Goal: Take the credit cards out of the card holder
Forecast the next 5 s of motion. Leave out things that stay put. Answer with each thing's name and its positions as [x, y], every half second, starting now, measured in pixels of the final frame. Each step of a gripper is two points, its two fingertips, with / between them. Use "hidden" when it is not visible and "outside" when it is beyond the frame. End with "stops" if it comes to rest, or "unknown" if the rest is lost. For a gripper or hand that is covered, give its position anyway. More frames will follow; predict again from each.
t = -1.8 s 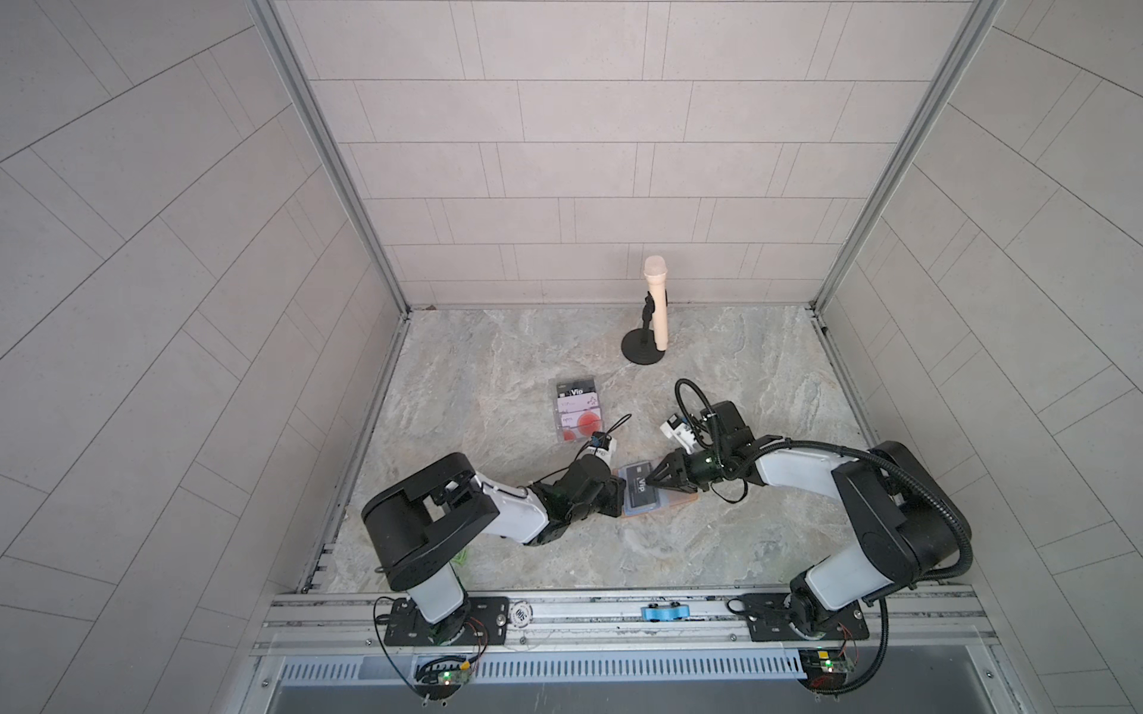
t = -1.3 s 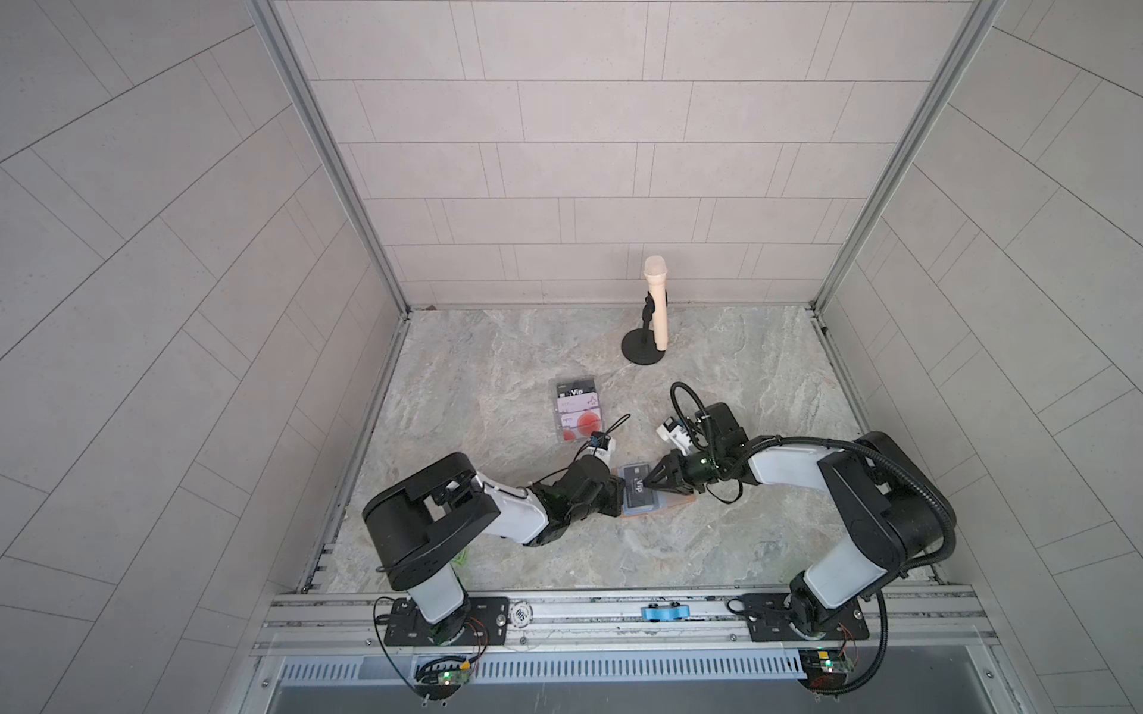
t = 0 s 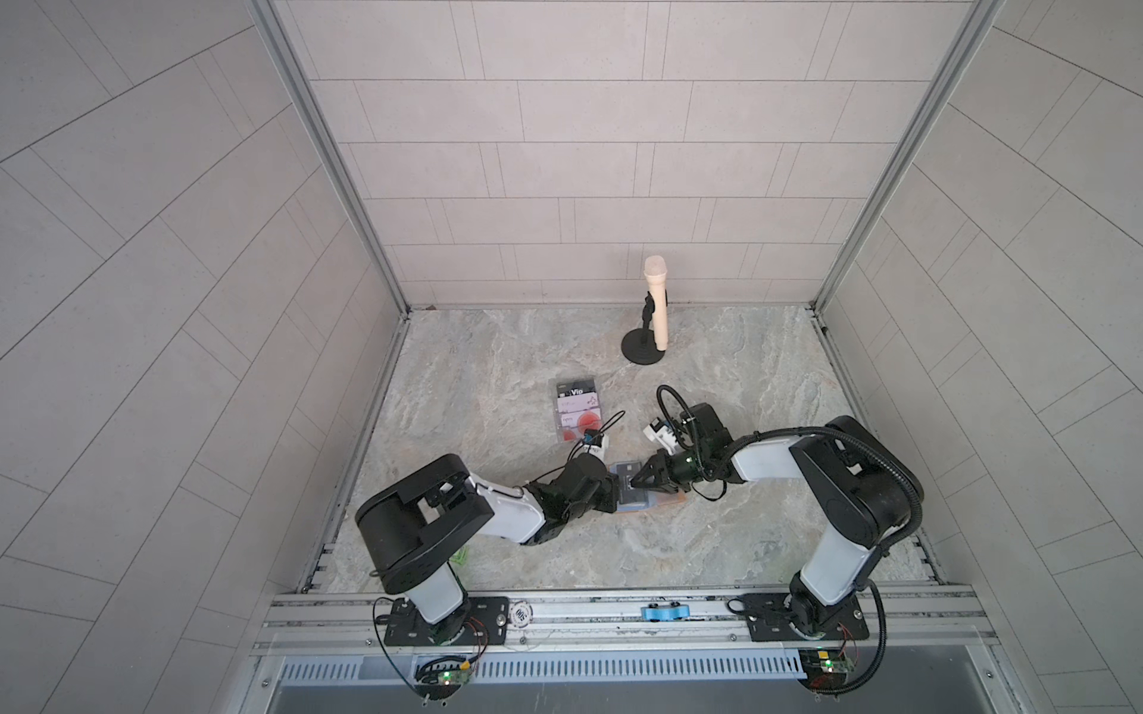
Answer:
black VIP credit card: [632, 482] [632, 480] [632, 478] [632, 478] [641, 478] [650, 478] [657, 470] [662, 456] [644, 455] [636, 465] [632, 477]
left gripper: [618, 496]/[618, 486] [619, 497]/[619, 486] [621, 500]/[621, 489] [620, 500]/[620, 489] [623, 501]/[623, 491] [626, 503]/[626, 492] [622, 502]/[628, 483] [614, 499]/[630, 466] stops
right gripper: [636, 487]/[630, 480] [632, 486]/[626, 478] [629, 486]/[623, 478] [629, 484]/[623, 478] [639, 482]/[635, 476] [650, 479]/[647, 474] [657, 470]/[655, 465] [662, 456]/[660, 451] [643, 455]/[641, 451] [635, 464]/[633, 459] [632, 476]/[630, 469]

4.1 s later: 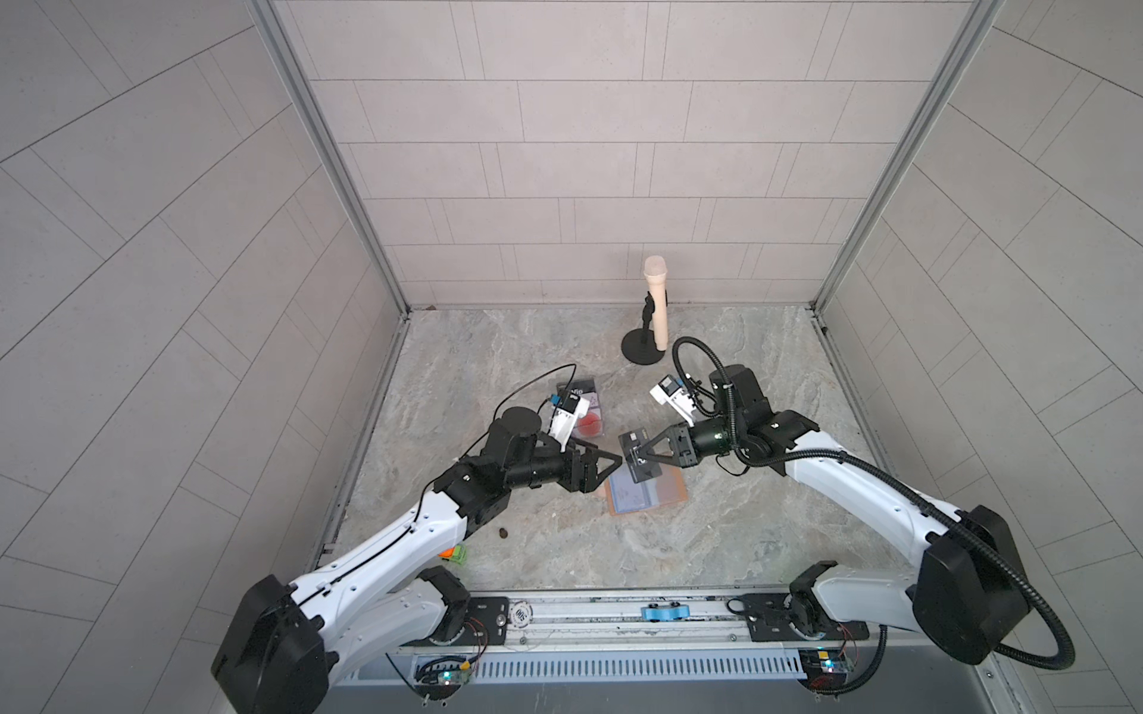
black VIP credit card: [639, 455] [635, 467] [631, 480] [630, 482] [628, 464] [621, 418] [616, 396] [616, 387] [616, 384] [621, 407] [624, 446]
left gripper: [595, 486]/[621, 459] [604, 484]/[623, 464] [613, 482]/[625, 468] [614, 481]/[624, 468] [611, 465]/[620, 451] [602, 428]/[613, 409] [598, 409]/[605, 393] [598, 402]/[604, 386] [600, 397]/[604, 384] [594, 421]/[606, 399] [590, 452]/[609, 431]
right gripper: [638, 455]/[636, 452] [634, 467]/[633, 461] [631, 478]/[629, 471] [633, 479]/[631, 472] [635, 466]/[633, 459] [638, 434]/[636, 428] [629, 409]/[629, 403] [620, 400]/[620, 396] [623, 397]/[623, 392] [630, 416]/[630, 410] [636, 450]/[635, 445]

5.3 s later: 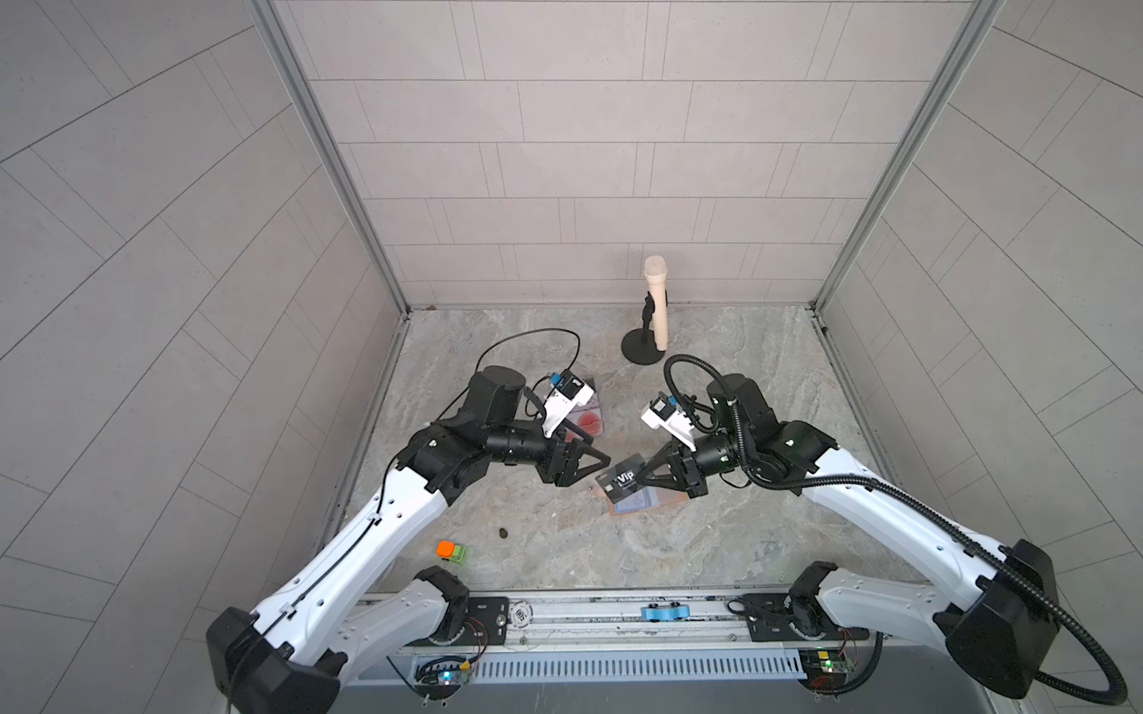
black VIP credit card: [621, 478] [621, 480] [620, 475] [617, 470] [592, 419] [575, 396] [570, 380] [577, 381] stops
left gripper: [591, 471]/[611, 461] [605, 478]/[609, 471] [609, 477]/[611, 473] [605, 474]/[606, 470] [581, 427]/[584, 420] [564, 404]/[568, 397] [559, 385]/[561, 378] [566, 384]/[568, 377] stops
right gripper: [636, 480]/[634, 475] [636, 482]/[634, 475] [632, 478]/[632, 471] [631, 475]/[632, 455] [653, 461]/[634, 442] [672, 459]/[656, 439] [689, 470]/[675, 444] [694, 471]/[681, 444] stops

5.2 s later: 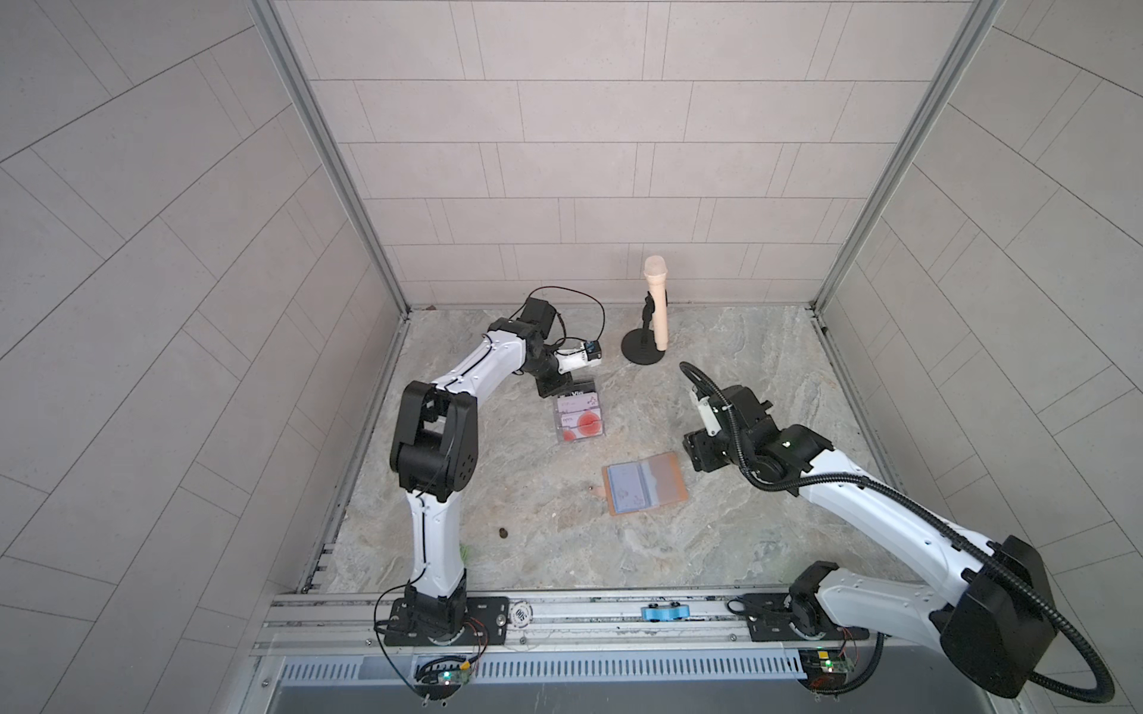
left gripper: [568, 393]/[571, 384] [561, 392]/[574, 377] [554, 408]/[571, 386] [564, 453]/[583, 421] [593, 498]/[608, 467] [604, 506]/[610, 482] [599, 511]/[603, 492] stops
right gripper: [697, 471]/[684, 444] [698, 471]/[685, 444] [688, 478]/[674, 450] [676, 487]/[660, 458] [669, 487]/[653, 459] [660, 484]/[647, 460] [644, 490]/[632, 468] [631, 497]/[620, 474] [625, 499]/[614, 476] stops

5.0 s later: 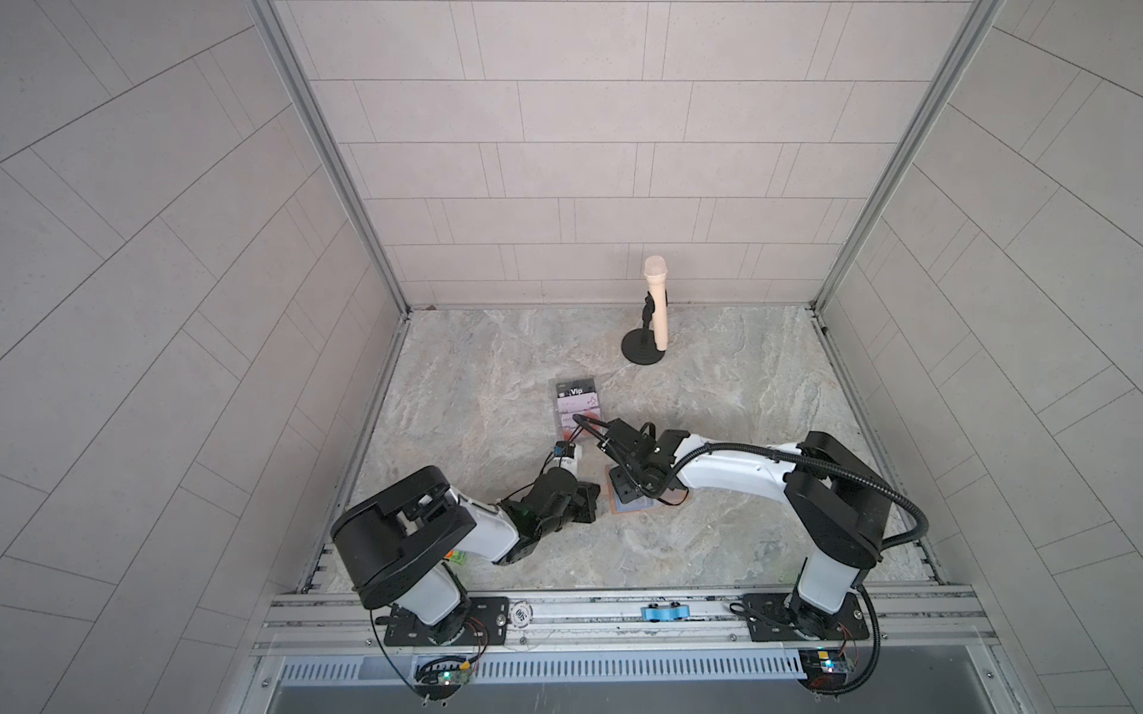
right gripper: [620, 500]/[611, 478] [619, 498]/[612, 480] [626, 498]/[618, 480] [635, 498]/[626, 480] [655, 497]/[644, 476] [668, 492]/[658, 468] [662, 489]/[652, 469] [652, 488]/[643, 473] [641, 486]/[634, 478] stops

